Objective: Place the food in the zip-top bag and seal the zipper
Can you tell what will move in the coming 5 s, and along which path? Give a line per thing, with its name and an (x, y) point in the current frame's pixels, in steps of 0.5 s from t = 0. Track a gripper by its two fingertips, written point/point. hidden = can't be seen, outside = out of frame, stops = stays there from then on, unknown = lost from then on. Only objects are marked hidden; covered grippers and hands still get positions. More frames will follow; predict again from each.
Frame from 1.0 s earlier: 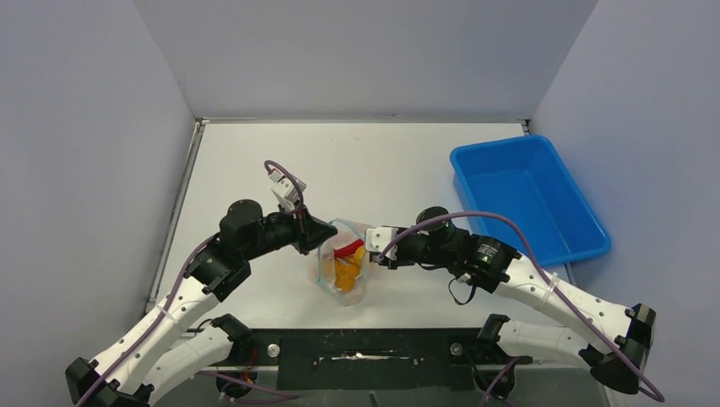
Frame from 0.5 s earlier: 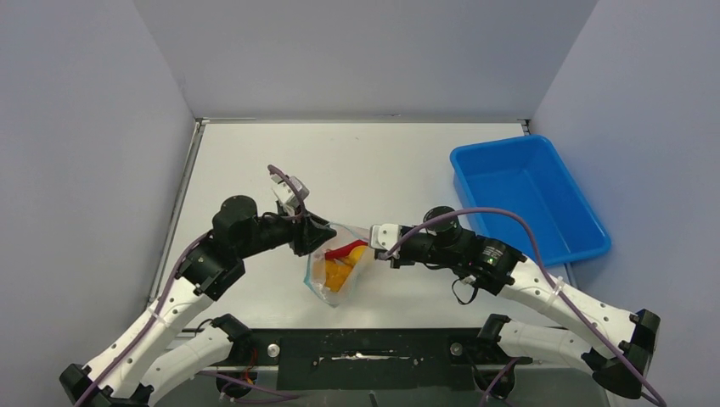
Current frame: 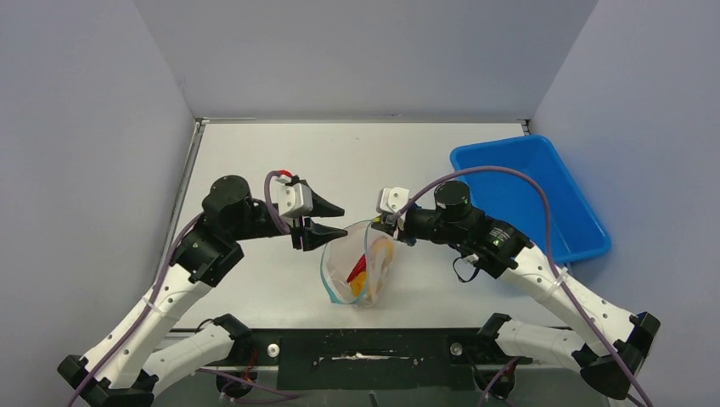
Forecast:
clear zip-top bag with food: (358, 263) (341, 265) (344, 261) (345, 259) (350, 259) (353, 260) (348, 263) (343, 264) (351, 260) (360, 250) (369, 244)
robot's left gripper: (345, 214)/(348, 229) (363, 211)/(365, 224) (371, 212)/(373, 221) (374, 220)/(374, 220) (371, 224)/(371, 224) (362, 231)/(362, 231) (360, 236)/(360, 236) (356, 238)/(356, 238) (344, 236)/(344, 236) (331, 238)/(331, 238) (327, 242)/(328, 242)
robot's right gripper: (371, 223)/(371, 223) (368, 226)/(368, 226) (367, 227)/(367, 227) (368, 226)/(368, 226) (372, 227)/(372, 227) (378, 232)/(378, 232) (371, 244)/(371, 233) (368, 236)/(368, 236) (377, 220)/(377, 220) (397, 204)/(397, 204) (422, 190)/(422, 190)

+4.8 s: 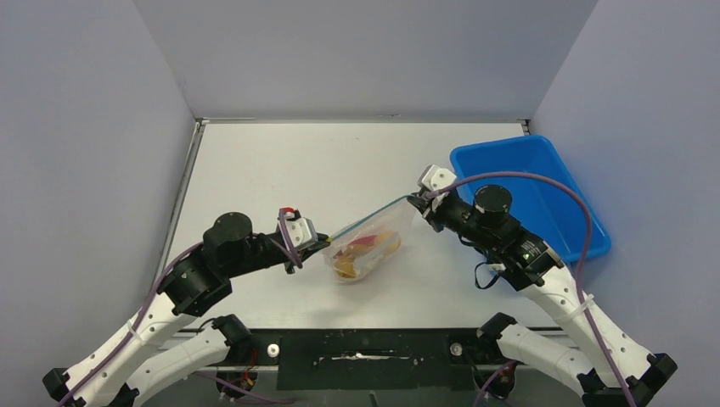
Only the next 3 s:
clear zip-top bag with food: (364, 242) (376, 248) (388, 255) (379, 248) (358, 231) (350, 229) (347, 229)
robot's left gripper: (329, 240)/(329, 240) (328, 242)/(328, 242) (332, 249)/(332, 249) (327, 235)/(327, 235) (297, 215)/(297, 215) (269, 209)/(290, 209) (273, 190)/(297, 188)
robot's right gripper: (411, 194)/(411, 194) (432, 192)/(432, 192) (443, 215)/(443, 215) (423, 200)/(430, 196) (412, 184)/(444, 167) (413, 188)/(444, 184) (421, 184)/(453, 187)

